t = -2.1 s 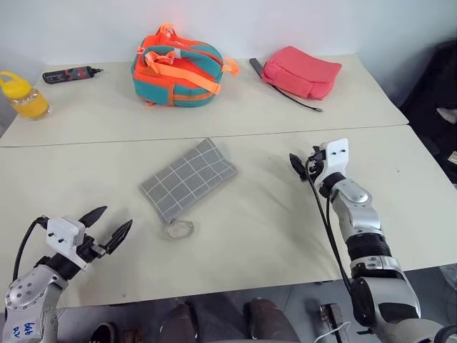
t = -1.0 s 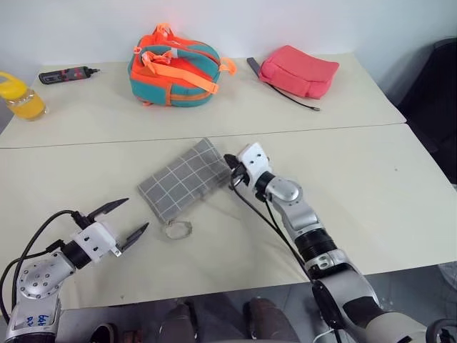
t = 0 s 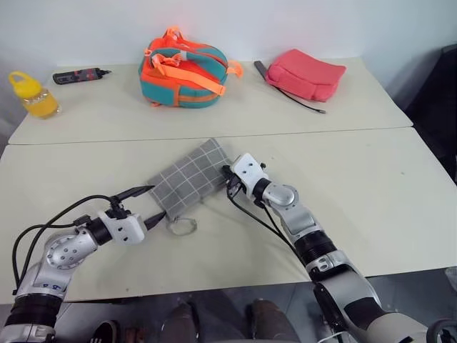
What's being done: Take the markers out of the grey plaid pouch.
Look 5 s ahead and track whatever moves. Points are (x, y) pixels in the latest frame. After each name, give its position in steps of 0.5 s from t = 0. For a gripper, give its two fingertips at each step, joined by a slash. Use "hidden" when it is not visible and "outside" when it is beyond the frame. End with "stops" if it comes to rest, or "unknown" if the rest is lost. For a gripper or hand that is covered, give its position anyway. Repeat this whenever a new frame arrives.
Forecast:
grey plaid pouch: (193, 179) (190, 179) (195, 177) (202, 174) (201, 173) (202, 170) (204, 169) (206, 168) (208, 168) (205, 171) (197, 175)
left gripper: (155, 186)/(167, 212) (161, 189)/(166, 216) (171, 187)/(173, 213) (182, 183)/(181, 210) (185, 184)/(183, 208) (191, 189)/(186, 199) (192, 189)/(187, 198) (195, 190)/(190, 198) (197, 191)/(192, 199) (189, 193)/(184, 201) (170, 186)/(166, 195)
right gripper: (221, 169)/(225, 166) (221, 169)/(224, 166) (222, 169)/(226, 166) (224, 169)/(227, 166) (225, 168)/(228, 165) (224, 169)/(228, 165) (208, 189)/(218, 173) (201, 212)/(210, 197) (200, 205)/(207, 197) (224, 194)/(226, 190) (257, 171)/(258, 167)

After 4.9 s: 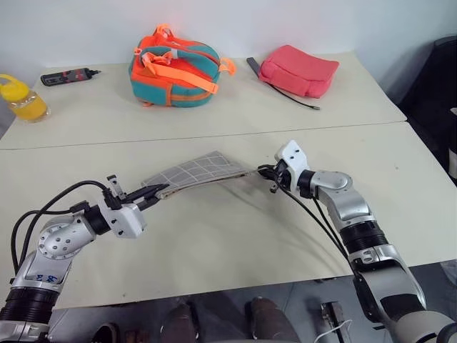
grey plaid pouch: (197, 174) (199, 175) (204, 175) (207, 175) (209, 176) (215, 184) (217, 183) (221, 182) (228, 181) (233, 186) (226, 187)
left gripper: (169, 185)/(165, 194) (173, 187)/(169, 196) (175, 187)/(172, 196) (178, 186)/(175, 194) (181, 184)/(178, 193) (198, 192)/(194, 201) (198, 191)/(196, 200) (199, 191)/(196, 200) (201, 188)/(202, 196) (211, 191)/(216, 196) (203, 192)/(208, 197)
right gripper: (257, 171)/(258, 167) (260, 171)/(263, 164) (270, 163)/(276, 151) (243, 171)/(247, 164) (216, 180)/(218, 177) (208, 191)/(209, 186) (208, 194)/(210, 179) (214, 193)/(214, 184) (216, 190)/(216, 184) (224, 190)/(223, 184) (213, 192)/(212, 185)

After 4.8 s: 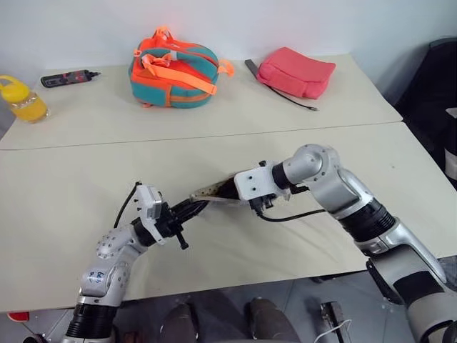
grey plaid pouch: (228, 191) (223, 181) (219, 179) (216, 174) (211, 165) (205, 160) (210, 164) (215, 169) (228, 179) (236, 188) (230, 188)
green highlighter: hidden hidden hidden (228, 168) (254, 145) (289, 157) hidden hidden hidden hidden hidden
left gripper: (204, 196)/(209, 201) (202, 187)/(207, 192) (196, 186)/(201, 191) (190, 182)/(196, 186) (181, 176)/(187, 179) (175, 175)/(180, 179) (181, 176)/(187, 180) (188, 178)/(194, 181) (204, 183)/(210, 187) (213, 189)/(219, 194) (209, 194)/(214, 199)
right gripper: (216, 196)/(215, 190) (208, 186)/(208, 177) (211, 183)/(211, 176) (218, 171)/(219, 163) (245, 149)/(247, 138) (280, 160)/(281, 153) (252, 162)/(253, 156) (225, 165)/(226, 159) (229, 175)/(229, 169) (231, 187)/(229, 180) (218, 194)/(217, 186)

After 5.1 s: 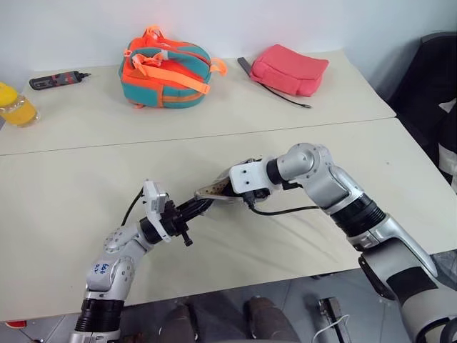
grey plaid pouch: (230, 186) (231, 183) (231, 181) (233, 184) (239, 193) (244, 203) (244, 209) (244, 215) (244, 217) (244, 213) (241, 208)
left gripper: (208, 194)/(214, 199) (210, 197)/(215, 202) (210, 197)/(215, 202) (211, 185)/(216, 189) (213, 190)/(218, 195) (214, 196)/(218, 202) (214, 207)/(218, 213) (214, 218)/(218, 225) (215, 222)/(219, 229) (215, 218)/(219, 225) (209, 209)/(214, 215)
right gripper: (218, 193)/(216, 184) (213, 192)/(211, 181) (214, 193)/(212, 180) (223, 186)/(221, 175) (228, 193)/(227, 182) (232, 203)/(230, 193) (228, 211)/(226, 202) (225, 219)/(222, 210) (226, 222)/(224, 212) (230, 215)/(228, 206) (233, 210)/(231, 204)

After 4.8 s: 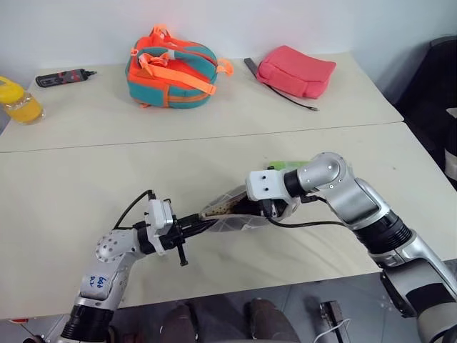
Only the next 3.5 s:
grey plaid pouch: (246, 209) (236, 207) (230, 205) (225, 195) (224, 189) (177, 167) (139, 159) (137, 166)
black marker with red cap: hidden hidden (237, 203) (238, 198) (208, 181) (239, 181) (268, 184) (268, 184)
left gripper: (214, 214)/(218, 219) (204, 204)/(209, 210) (197, 202)/(202, 208) (189, 191)/(195, 195) (195, 188)/(201, 191) (152, 172)/(157, 179) (125, 173)/(131, 185) (118, 180)/(136, 197)
right gripper: (232, 211)/(230, 204) (233, 209)/(232, 203) (230, 206)/(229, 200) (232, 201)/(232, 194) (210, 186)/(210, 176) (241, 186)/(242, 176) (270, 190)/(271, 177) (258, 193)/(264, 167)

